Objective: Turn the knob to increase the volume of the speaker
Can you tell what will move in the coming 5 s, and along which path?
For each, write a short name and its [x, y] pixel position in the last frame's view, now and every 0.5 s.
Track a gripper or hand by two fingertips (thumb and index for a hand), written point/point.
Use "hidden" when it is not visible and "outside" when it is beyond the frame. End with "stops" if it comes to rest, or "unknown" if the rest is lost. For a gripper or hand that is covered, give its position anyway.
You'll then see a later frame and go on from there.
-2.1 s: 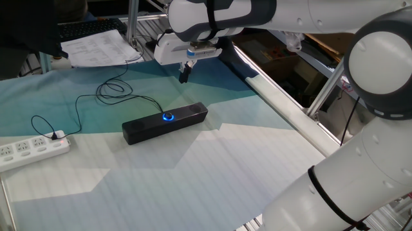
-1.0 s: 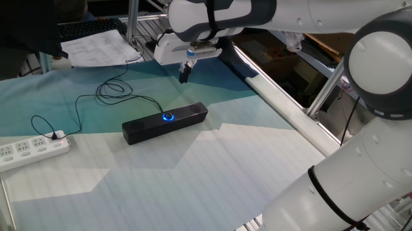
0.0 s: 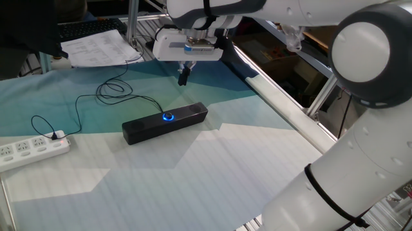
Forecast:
black speaker: [165, 123] [165, 123] [165, 123] [165, 123] [165, 123] [173, 132] [183, 145] [182, 144] stops
blue-lit volume knob: [168, 116] [168, 116] [168, 116] [168, 116] [168, 116] [176, 125] [186, 138] [185, 137] stops
thin black speaker cable: [105, 103] [105, 103] [105, 103] [105, 103] [105, 103] [109, 104] [115, 107] stops
human hand on the right: outside outside outside outside [105, 123]/[125, 131] [134, 134]/[156, 144] [142, 148]/[166, 159] outside outside outside outside
gripper: [182, 85]/[182, 85] [180, 87]/[180, 87] [178, 92]/[178, 92] [176, 95]/[176, 95] [177, 97]/[177, 97] [177, 97]/[177, 97] [177, 97]/[177, 97] [177, 98]/[177, 98] [178, 99]/[178, 99] [180, 104]/[180, 104] [183, 110]/[183, 110]

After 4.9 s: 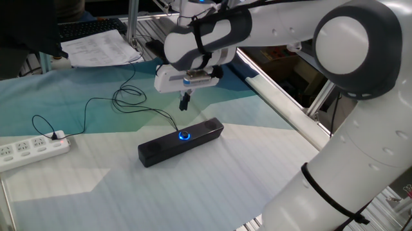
gripper: [183, 109]/[183, 109] [181, 114]/[181, 114] [181, 116]/[181, 116] [180, 116]/[180, 116] [180, 116]/[180, 116] [183, 122]/[183, 122] [187, 128]/[187, 128] [188, 130]/[188, 130] [187, 133]/[187, 133] stops

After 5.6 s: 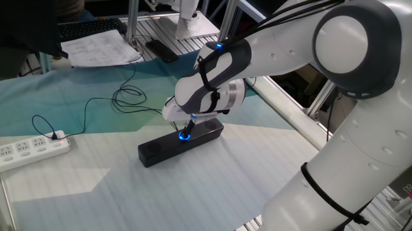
gripper: [186, 134]/[186, 134] [186, 135]/[186, 135] [186, 135]/[186, 135] [184, 134]/[184, 134] [183, 134]/[183, 134] [183, 134]/[183, 134] [184, 134]/[184, 134] [184, 134]/[184, 134] [184, 134]/[184, 134] [194, 132]/[172, 135] [193, 134]/[170, 137]

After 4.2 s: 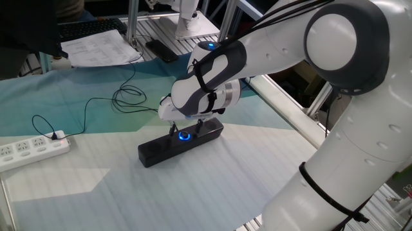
gripper: [184, 134]/[184, 134] [194, 133]/[172, 136] [193, 134]/[170, 137] [193, 134]/[170, 138] [193, 134]/[170, 138] [193, 134]/[170, 138] [184, 135]/[179, 136] stops

